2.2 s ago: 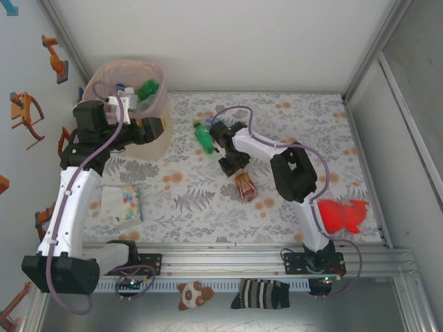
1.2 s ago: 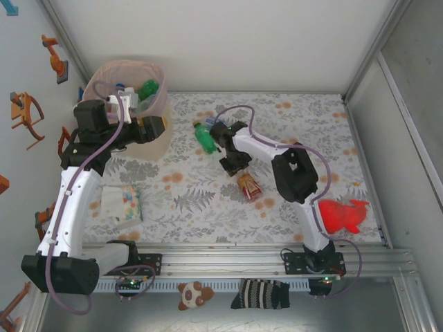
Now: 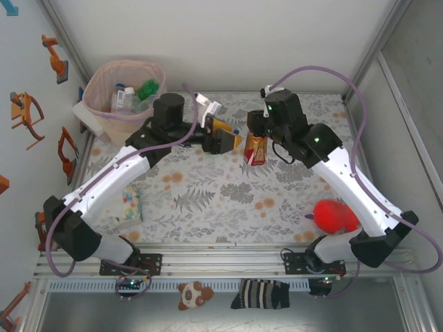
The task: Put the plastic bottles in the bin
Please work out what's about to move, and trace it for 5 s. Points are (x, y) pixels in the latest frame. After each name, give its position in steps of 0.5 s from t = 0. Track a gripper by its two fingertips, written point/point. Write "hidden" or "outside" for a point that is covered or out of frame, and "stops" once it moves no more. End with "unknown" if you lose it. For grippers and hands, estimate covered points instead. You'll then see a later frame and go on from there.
orange tea bottle with red label: (256, 143) (263, 142) (265, 141) (263, 138) (230, 116) (160, 74) (102, 70) (103, 91) (104, 97) (104, 98) hidden
robot's left gripper: (231, 130)/(240, 140) (254, 139)/(265, 152) (259, 144)/(266, 154) (257, 142)/(264, 151) (225, 120)/(234, 128) (153, 80)/(167, 84) (96, 76)/(112, 76) (91, 92)/(108, 94) (85, 87)/(108, 88) (105, 80)/(121, 81) (170, 89)/(184, 92)
robot's right gripper: (252, 115)/(260, 115) (261, 112)/(269, 113) (264, 112)/(272, 113) (267, 112)/(283, 113) (284, 110)/(301, 112) stops

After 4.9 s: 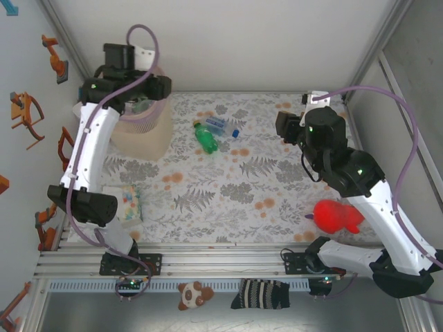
green bottle with yellow cap: (204, 138) (204, 138) (204, 138) (204, 138) (204, 138) (201, 139) (199, 130) (195, 116) (183, 80) (143, 64) (133, 67)
robot's left gripper: (151, 82)/(166, 85) (185, 107)/(200, 108) (192, 129)/(207, 125) (196, 137)/(211, 131) (196, 141)/(210, 135) (196, 143)/(209, 137) (197, 143)/(208, 138) (195, 123)/(207, 117) (188, 90)/(200, 83) (141, 70)/(151, 60) (126, 73)/(131, 58)
robot's right gripper: (283, 113)/(300, 114) (284, 114)/(301, 115) (288, 116)/(305, 118) (295, 117)/(311, 119) (296, 118)/(313, 121) (298, 119)/(315, 121) (302, 120)/(319, 122) (303, 121)/(320, 124) (303, 121)/(320, 124) (298, 119)/(315, 122) (298, 120)/(315, 122)

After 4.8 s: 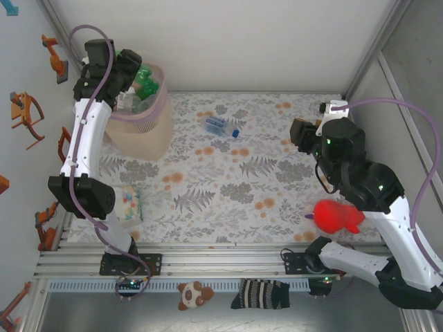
green bottle with yellow cap: (131, 65) (136, 69) (134, 69) (132, 72) (129, 75) (126, 83) (126, 87) stops
robot's left gripper: (128, 73)/(135, 59) (136, 78)/(138, 62) (135, 80)/(135, 59) (126, 62)/(126, 42) (130, 43)/(132, 28) (128, 74)/(130, 61) (125, 75)/(126, 61) (117, 62)/(121, 48) (121, 102)/(129, 90) (124, 120)/(133, 109) (126, 126)/(135, 114)
robot's right gripper: (298, 120)/(315, 122) (300, 119)/(317, 122) (303, 120)/(321, 122) (304, 120)/(321, 122) (305, 120)/(322, 123) (302, 121)/(320, 124) (296, 121)/(313, 123) (269, 119)/(285, 118) (245, 126)/(258, 121) (234, 136)/(242, 129) (230, 134)/(236, 124)

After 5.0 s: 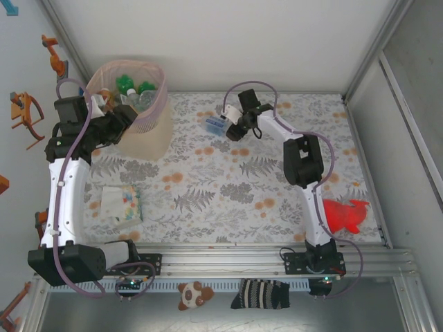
clear bottle with blue label and cap: (220, 127) (219, 127) (220, 128) (225, 111) (229, 103) (230, 102) (231, 100) (228, 98) (181, 88) (135, 77) (115, 80)
robot's left gripper: (126, 126)/(135, 114) (126, 126)/(135, 115) (137, 127)/(147, 116) (157, 121)/(172, 109) (192, 110)/(208, 99) (220, 106)/(236, 98) (229, 107)/(241, 101) (229, 107)/(239, 102) (192, 89)/(203, 85) (127, 73)/(142, 71) (101, 79)/(115, 77)
robot's right gripper: (230, 134)/(236, 124) (231, 140)/(235, 133) (233, 140)/(236, 135) (234, 128)/(238, 123) (237, 126)/(243, 122) (238, 127)/(243, 123) (238, 127)/(243, 123) (237, 128)/(246, 121) (244, 127)/(258, 119) (247, 131)/(261, 123) (247, 132)/(261, 124)

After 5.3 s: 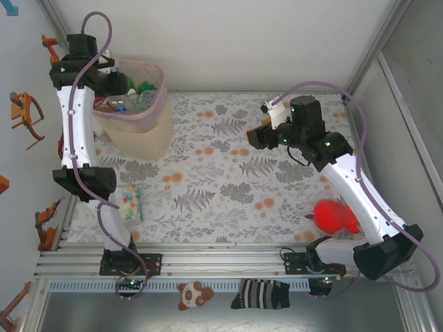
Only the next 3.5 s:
clear bottle with blue label and cap: (116, 87) (120, 97) stops
robot's left gripper: (109, 89)/(123, 87) (113, 97)/(132, 96) (104, 90)/(128, 87) (93, 108)/(121, 103) (101, 153)/(128, 145) (119, 171)/(144, 166) (124, 164)/(148, 163) (126, 157)/(149, 157)
robot's right gripper: (248, 131)/(261, 123) (248, 131)/(262, 123) (249, 131)/(263, 123) (258, 132)/(273, 124) (279, 144)/(306, 137) (298, 165)/(324, 165) (308, 164)/(333, 169) (302, 157)/(325, 161)

